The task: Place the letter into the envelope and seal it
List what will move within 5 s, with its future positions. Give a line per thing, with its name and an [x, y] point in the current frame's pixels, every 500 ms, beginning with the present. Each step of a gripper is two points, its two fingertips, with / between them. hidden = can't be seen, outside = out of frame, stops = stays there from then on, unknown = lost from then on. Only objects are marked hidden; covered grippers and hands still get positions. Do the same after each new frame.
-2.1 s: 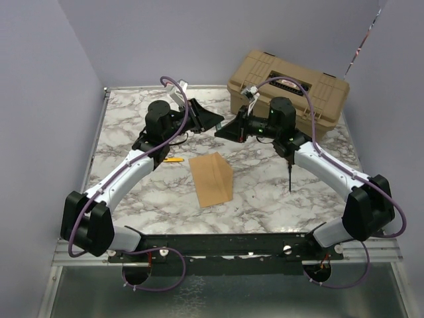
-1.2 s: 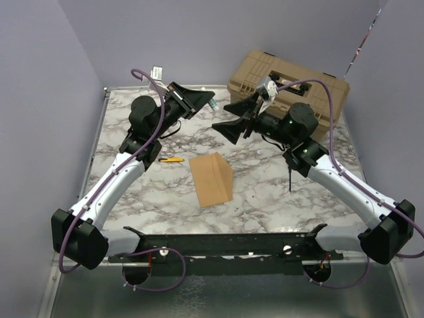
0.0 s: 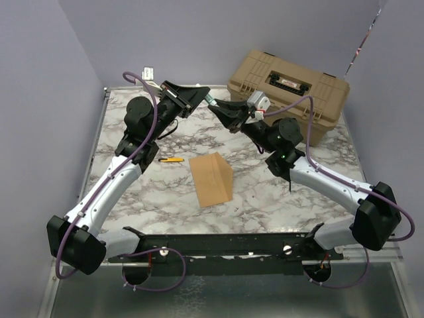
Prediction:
green and white glue stick: [207, 95] [203, 92] [202, 91] [203, 94] [202, 97] [200, 97] [201, 99] [203, 103] [201, 102] stops
robot's left gripper: [208, 90]/[209, 89] [204, 85]/[204, 85] [206, 86]/[207, 87] [206, 88]/[206, 88] [205, 91]/[206, 91] [203, 92]/[203, 92] [204, 93]/[205, 94] [205, 98]/[205, 99] [202, 96]/[202, 97] stops
robot's right gripper: [211, 102]/[213, 100] [209, 100]/[209, 99] [217, 93]/[215, 95] [213, 109]/[225, 90] [207, 106]/[212, 99] [208, 103]/[209, 103] [212, 105]/[212, 104] [225, 98]/[217, 103] [215, 118]/[222, 100] [209, 113]/[213, 98] [209, 112]/[212, 101]

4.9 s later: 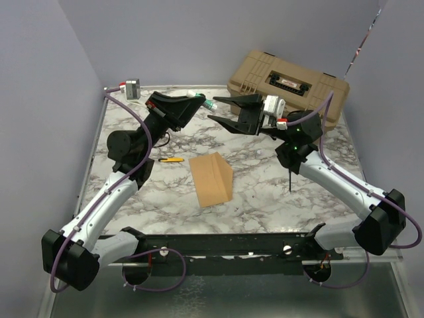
green and white glue stick: [202, 101] [200, 98] [197, 99] [201, 101] [204, 101] [206, 102] [213, 108] [217, 113] [216, 118] [218, 118] [216, 115]
robot's left gripper: [203, 95]/[204, 96] [202, 93]/[203, 94] [199, 93]/[200, 94] [203, 98]/[204, 99] [206, 100]/[206, 99] [206, 102]/[206, 98] [208, 110]/[208, 101] [211, 115]/[209, 107] [211, 115]/[211, 113] stops
robot's right gripper: [209, 115]/[213, 99] [210, 103]/[210, 102] [207, 104]/[208, 99] [206, 112]/[216, 89] [203, 107]/[208, 95] [205, 102]/[207, 100] [216, 102]/[217, 99] [216, 116]/[216, 113] [216, 117]/[216, 114] [216, 125]/[216, 109] [211, 124]/[210, 109]

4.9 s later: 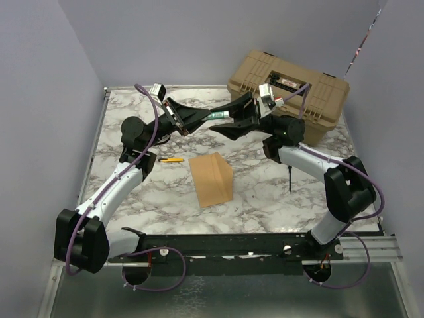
green and white glue stick: [216, 115] [215, 115] [214, 115] [213, 114] [217, 106] hidden hidden hidden hidden hidden hidden
robot's left gripper: [210, 112]/[209, 111] [209, 113]/[208, 111] [209, 113]/[208, 112] [209, 113]/[208, 111] [206, 122]/[208, 113] [196, 149]/[200, 147] [202, 163]/[202, 163] [203, 169]/[203, 169] stops
robot's right gripper: [211, 126]/[211, 111] [211, 121]/[210, 110] [210, 119]/[209, 113] [208, 117]/[208, 112] [211, 102]/[213, 99] [215, 155]/[217, 154] [208, 164]/[211, 162] [207, 170]/[210, 168] [207, 175]/[210, 173] [210, 180]/[213, 178] [205, 172]/[208, 171]

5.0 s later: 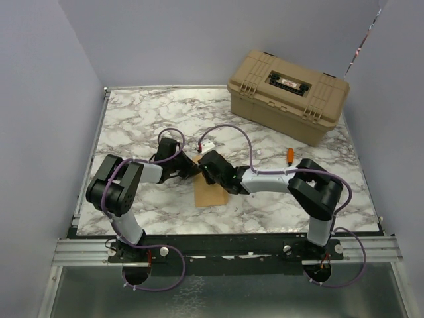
green and white glue stick: hidden hidden hidden hidden hidden hidden hidden hidden [244, 155] [256, 163] [256, 163]
robot's left gripper: [202, 170]/[202, 170] [203, 169]/[203, 169] [203, 169]/[203, 169] [203, 169]/[203, 169] [204, 169]/[204, 169] [204, 169]/[204, 169] [205, 168]/[205, 168] [204, 168]/[204, 168] [203, 167]/[205, 165] [197, 156]/[208, 148] [185, 165]/[199, 159]
robot's right gripper: [205, 172]/[208, 171] [208, 182]/[211, 180] [208, 174]/[211, 172] [210, 183]/[213, 181] [210, 176]/[213, 175] [211, 174]/[214, 172] [208, 184]/[211, 182] [212, 175]/[215, 174] [228, 150]/[231, 150] [251, 160]/[253, 162] [251, 160]/[252, 162]

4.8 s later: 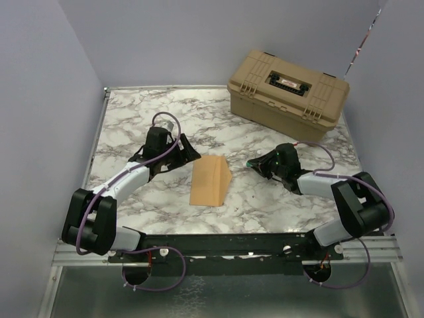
robot's left gripper: [187, 162]/[200, 156] [185, 170]/[199, 165] [186, 176]/[197, 172] [191, 176]/[197, 173] [192, 176]/[195, 174] [192, 176]/[195, 174] [192, 176]/[195, 174] [192, 176]/[195, 174] [192, 175]/[195, 174] [198, 165]/[200, 164] [200, 166]/[200, 166]
robot's right gripper: [251, 161]/[252, 164] [251, 157]/[254, 168] [257, 160]/[260, 166] [242, 175]/[243, 176] [225, 172]/[226, 173] [215, 165]/[216, 166] [211, 169]/[214, 171] [209, 172]/[211, 172] [207, 173]/[208, 172] [208, 172]/[209, 171] [209, 172]/[213, 171]

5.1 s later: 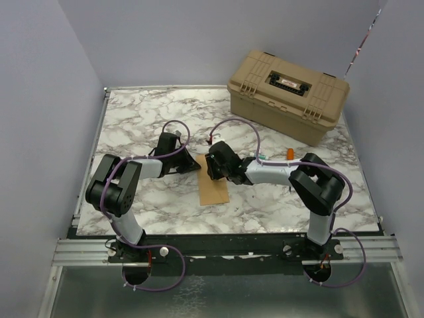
robot's left gripper: [200, 166]/[200, 166] [201, 166]/[201, 166] [202, 166]/[202, 166] [202, 166]/[202, 166] [202, 166]/[202, 166] [202, 166]/[202, 166] [202, 166]/[202, 166] [202, 166]/[202, 166] [203, 166]/[203, 166] [213, 173]/[213, 173] [213, 179]/[213, 179]
robot's right gripper: [208, 172]/[213, 170] [213, 163]/[216, 163] [215, 172]/[217, 171] [215, 173]/[216, 172] [214, 175]/[217, 173] [213, 179]/[217, 177] [214, 185]/[218, 182] [217, 194]/[219, 194] [222, 190]/[223, 189] [215, 172]/[215, 171] [215, 171]/[216, 171]

